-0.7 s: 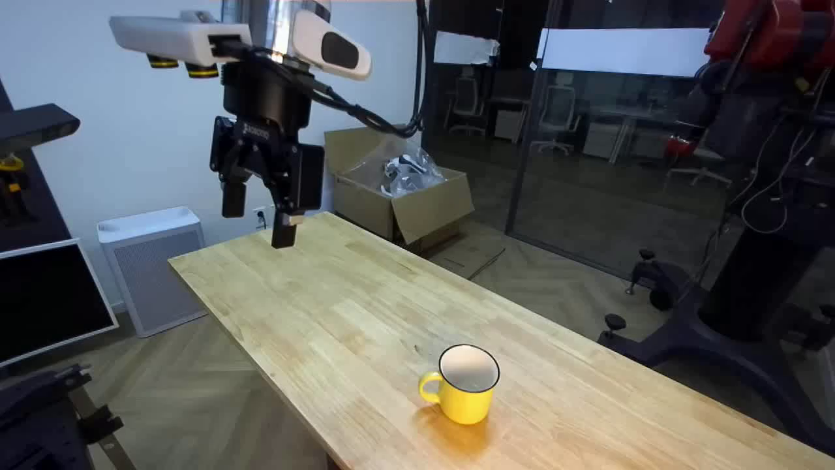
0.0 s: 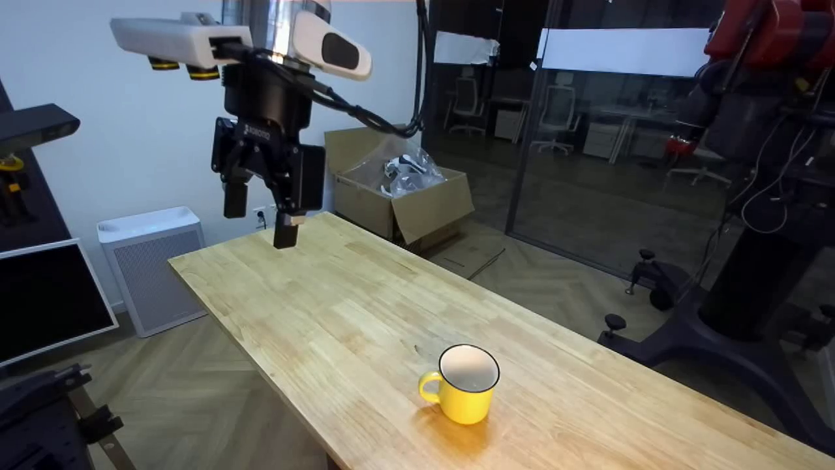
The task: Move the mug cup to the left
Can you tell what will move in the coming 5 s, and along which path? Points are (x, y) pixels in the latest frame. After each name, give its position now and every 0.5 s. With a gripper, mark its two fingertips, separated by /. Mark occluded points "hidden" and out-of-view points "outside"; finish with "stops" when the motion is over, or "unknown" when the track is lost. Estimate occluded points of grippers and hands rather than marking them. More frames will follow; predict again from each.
gripper: (285, 244)/(238, 217) (392, 221)/(339, 210) (471, 211)/(414, 202) (458, 249)/(403, 227) (457, 263)/(404, 237) (494, 300)/(440, 269) (491, 312)/(443, 284) (468, 328)/(425, 300) (461, 337)/(419, 309) (461, 356)/(419, 326) (467, 379)/(424, 347)

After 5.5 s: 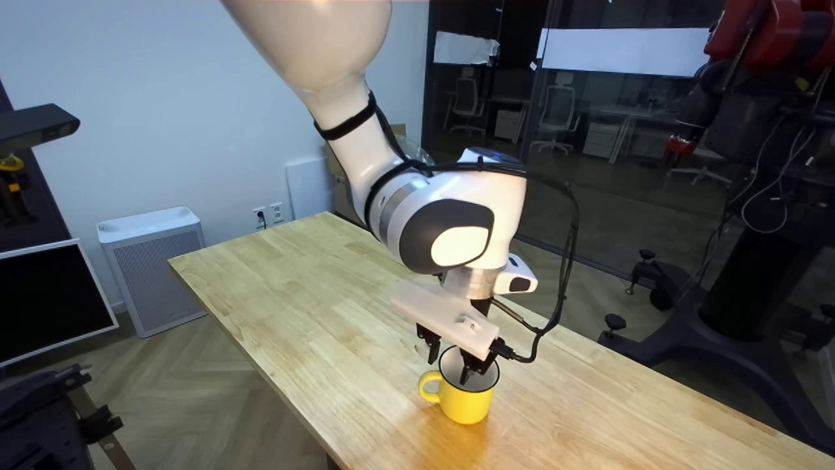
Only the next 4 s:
yellow mug: (462, 384) (467, 388) (468, 390) (469, 389) (452, 365) (439, 333) (433, 316) stops
gripper: (464, 380)/(433, 361) (451, 372)/(443, 368) (452, 371)/(446, 369) (453, 370)/(447, 367) (437, 346)/(432, 344) (424, 317)/(419, 316) (420, 303)/(415, 302) (427, 299)/(410, 297) (438, 288)/(401, 285)

